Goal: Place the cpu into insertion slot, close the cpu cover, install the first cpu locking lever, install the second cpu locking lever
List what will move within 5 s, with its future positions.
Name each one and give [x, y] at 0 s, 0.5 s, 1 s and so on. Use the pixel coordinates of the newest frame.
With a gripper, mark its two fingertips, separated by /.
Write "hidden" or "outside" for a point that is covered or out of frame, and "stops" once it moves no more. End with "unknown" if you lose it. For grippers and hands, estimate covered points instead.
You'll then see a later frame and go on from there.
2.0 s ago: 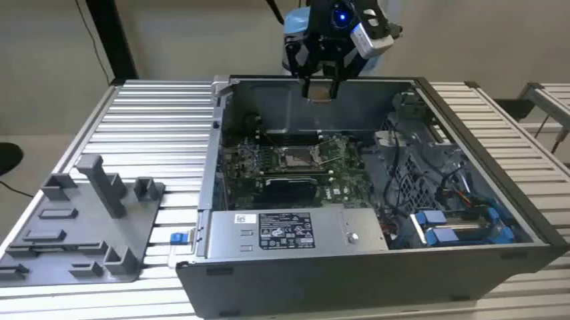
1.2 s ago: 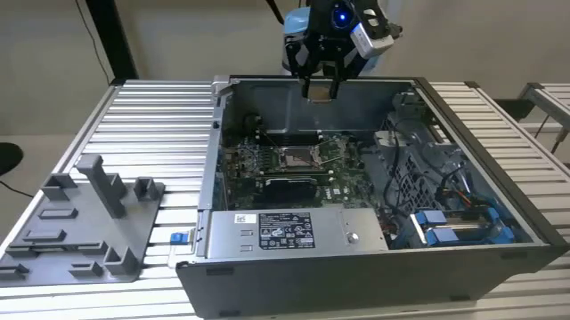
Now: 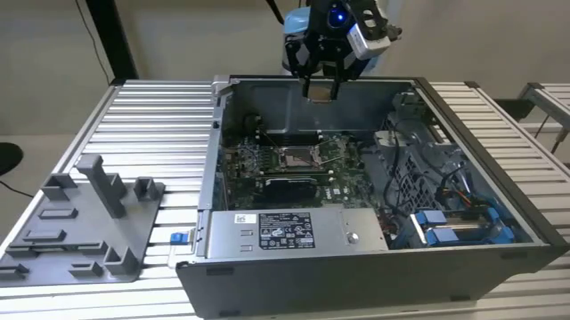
square CPU chip: [320, 94] [320, 95] [321, 96] [320, 96] [320, 97] [320, 99] [320, 101] [320, 103] [320, 105] [320, 107] [320, 110]
gripper: [317, 96]/[317, 96] [317, 97]/[317, 97] [318, 98]/[318, 98] [318, 98]/[318, 98] [318, 99]/[318, 99] [318, 100]/[318, 100] [319, 102]/[319, 102] [319, 104]/[319, 104] [319, 106]/[319, 106] [319, 108]/[319, 108] [319, 111]/[319, 111]

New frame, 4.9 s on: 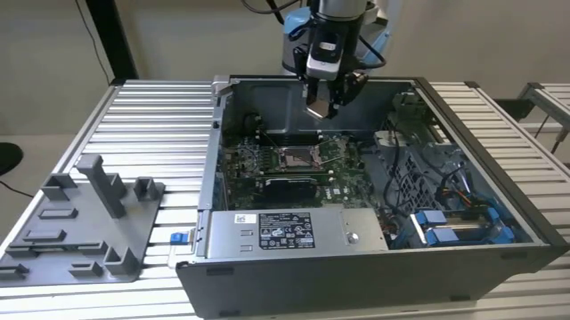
square CPU chip: [320, 109] [319, 112] [319, 114] [318, 116] [317, 118] [317, 119] [316, 121] stops
gripper: [319, 110]/[319, 110] [319, 113]/[319, 113] [319, 115]/[319, 115] [318, 118]/[318, 118] [318, 120]/[318, 120] [318, 121]/[318, 121] [317, 123]/[317, 123] stops

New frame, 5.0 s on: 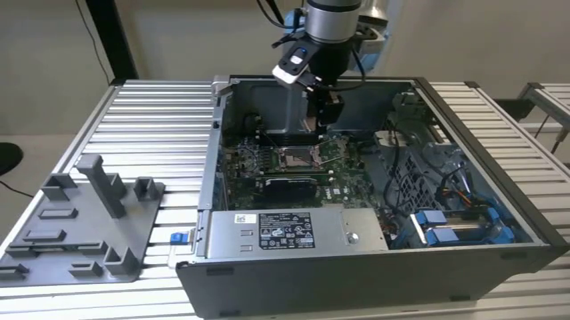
square CPU chip: [313, 124] [312, 124] [310, 124] [309, 125] [307, 126] [306, 127] [306, 127] [305, 128] [304, 128] [303, 131] [302, 134]
gripper: [314, 125]/[314, 125] [312, 125]/[312, 125] [310, 125]/[310, 125] [309, 127]/[309, 127] [308, 128]/[308, 128] [307, 129]/[307, 129] [306, 129]/[306, 129] [305, 128]/[305, 128] [303, 130]/[303, 130] [303, 133]/[303, 133] [302, 136]/[302, 136]

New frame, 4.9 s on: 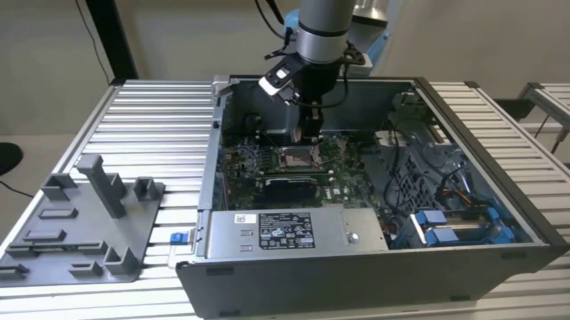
square CPU chip: [303, 133] [301, 138] [300, 142] [299, 145] [299, 148] [298, 150] stops
gripper: [303, 136]/[303, 136] [299, 139]/[299, 139] [299, 142]/[299, 142] [299, 144]/[299, 144] [299, 148]/[299, 148] [299, 150]/[299, 150] [299, 152]/[299, 152] stops

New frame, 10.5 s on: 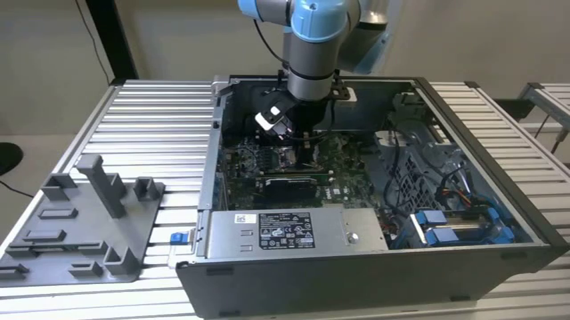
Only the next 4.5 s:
gripper: [300, 169]/[296, 141] [300, 162]/[297, 134] [301, 154]/[297, 126] [302, 149]/[298, 121] [299, 139]/[299, 139] [299, 139]/[299, 139] [299, 140]/[299, 140] [303, 140]/[303, 140] [313, 141]/[313, 141] [323, 141]/[323, 141]

